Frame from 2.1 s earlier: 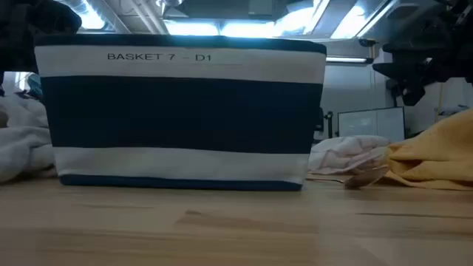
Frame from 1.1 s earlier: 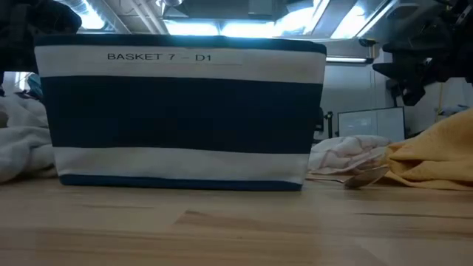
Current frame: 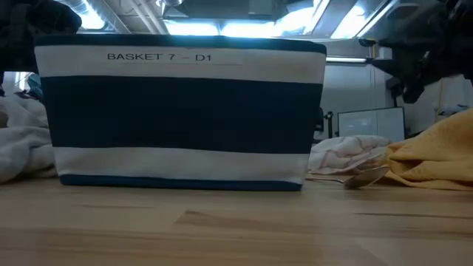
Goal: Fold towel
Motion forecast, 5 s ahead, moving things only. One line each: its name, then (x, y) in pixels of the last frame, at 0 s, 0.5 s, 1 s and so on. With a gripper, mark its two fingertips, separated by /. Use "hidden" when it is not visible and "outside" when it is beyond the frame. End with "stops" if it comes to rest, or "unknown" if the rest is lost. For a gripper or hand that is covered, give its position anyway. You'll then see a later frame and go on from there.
white checked towel: (344, 156) (344, 156) (344, 156) (344, 156) (344, 156) (344, 156) (344, 156) (344, 156) (341, 154) (325, 139) (309, 123)
robot's left gripper: (121, 62)/(121, 62) (125, 58)/(125, 58) (126, 39)/(126, 39) (127, 47)/(127, 46) (127, 57)/(126, 57) (127, 57)/(126, 57) (127, 57)/(126, 57) (127, 57)/(126, 57) (127, 57)/(126, 57) (127, 54)/(127, 54) outside
robot's right gripper: (380, 42)/(373, 61) (376, 39)/(378, 47) (361, 68)/(362, 69) (354, 128)/(353, 122) (352, 158)/(347, 149) (325, 175)/(321, 165) (321, 180)/(320, 171) (322, 180)/(321, 178) (317, 154)/(317, 154) (306, 91)/(306, 91) (282, 3)/(282, 3)

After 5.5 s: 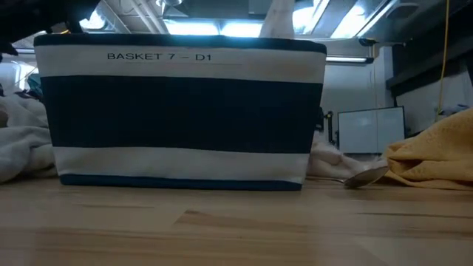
white checked towel: (293, 108) (295, 105) (293, 104) (290, 103) (288, 103) (284, 103) (282, 103) (281, 101) (273, 86) (272, 64) (285, 53)
robot's left gripper: outside (155, 8)/(155, 6) (197, 25)/(203, 18) outside outside outside (257, 44)/(256, 44) (246, 62)/(245, 62) (245, 6)/(245, 6) outside (261, 3)/(262, 3)

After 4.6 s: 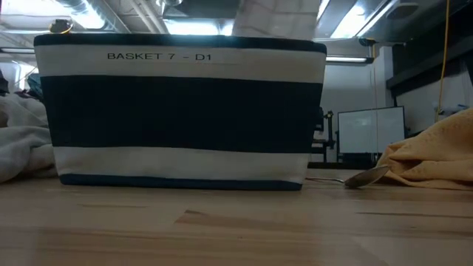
white checked towel: (272, 59) (288, 52) (303, 56) (314, 64) (307, 83) (300, 81) (276, 81) (283, 80) (283, 79) (285, 78) (279, 78)
robot's left gripper: outside (260, 5)/(261, 5) (246, 6)/(254, 4) (292, 16)/(298, 4) (324, 36)/(334, 24) (282, 80)/(291, 74) (266, 89)/(273, 83) (298, 65)/(299, 51) (287, 80)/(289, 74) (306, 75)/(311, 64) (292, 83)/(304, 73)

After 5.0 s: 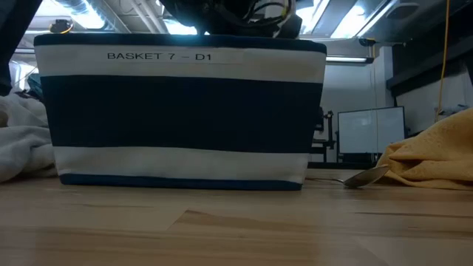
white checked towel: (279, 78) (278, 78) (277, 78) (276, 78) (275, 78) (275, 77) (274, 77) (274, 76) (273, 73) (273, 68) (277, 63)
navy and white striped basket: (180, 111) (180, 111) (180, 111) (178, 110) (175, 109) (173, 109) stops
robot's left gripper: (292, 83)/(304, 73) (286, 94)/(300, 84) (281, 101)/(296, 90) (276, 104)/(291, 94) (275, 106)/(289, 96) (283, 95)/(297, 84) (281, 95)/(295, 85) (274, 107)/(289, 99) (279, 107)/(286, 103) (283, 82)/(283, 82) outside

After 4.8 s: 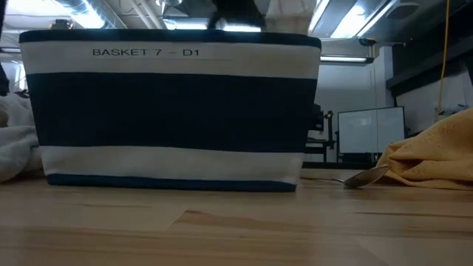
white checked towel: (276, 63) (279, 64) (288, 66) (284, 64) (279, 64) (287, 79) (284, 90) (274, 97) (266, 104) (267, 106) (262, 105)
robot's left gripper: (263, 22)/(263, 22) outside outside outside outside outside outside outside (221, 4)/(221, 4) (219, 18)/(219, 18) (206, 13)/(206, 13)
robot's right gripper: outside outside outside outside outside outside outside (325, 2)/(325, 2) (326, 24)/(326, 24) (338, 40)/(338, 40) (318, 25)/(318, 25)

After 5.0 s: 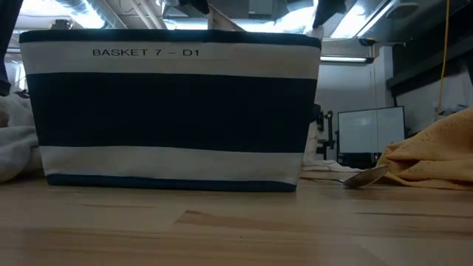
white checked towel: (262, 105) (268, 109) (284, 129) (281, 136) (276, 143) (270, 157) (268, 155) (269, 160) (270, 165) (275, 164) (282, 164)
robot's left gripper: (206, 13)/(206, 13) (202, 12)/(202, 12) (200, 66)/(200, 66) (206, 88)/(206, 88) (193, 94)/(193, 94) (193, 120)/(193, 120) (187, 124)/(188, 125) (173, 123)/(179, 125) (192, 127)/(195, 126) (197, 127)/(198, 126) (179, 128)/(181, 127)
robot's right gripper: (318, 25)/(318, 25) (347, 42)/(347, 42) (383, 87)/(383, 87) (366, 106)/(366, 106) (351, 119)/(351, 119) (341, 138)/(341, 138) (336, 134)/(338, 133) (337, 133)/(343, 130) (344, 145)/(348, 146) (359, 171)/(362, 169) (405, 176)/(407, 175)

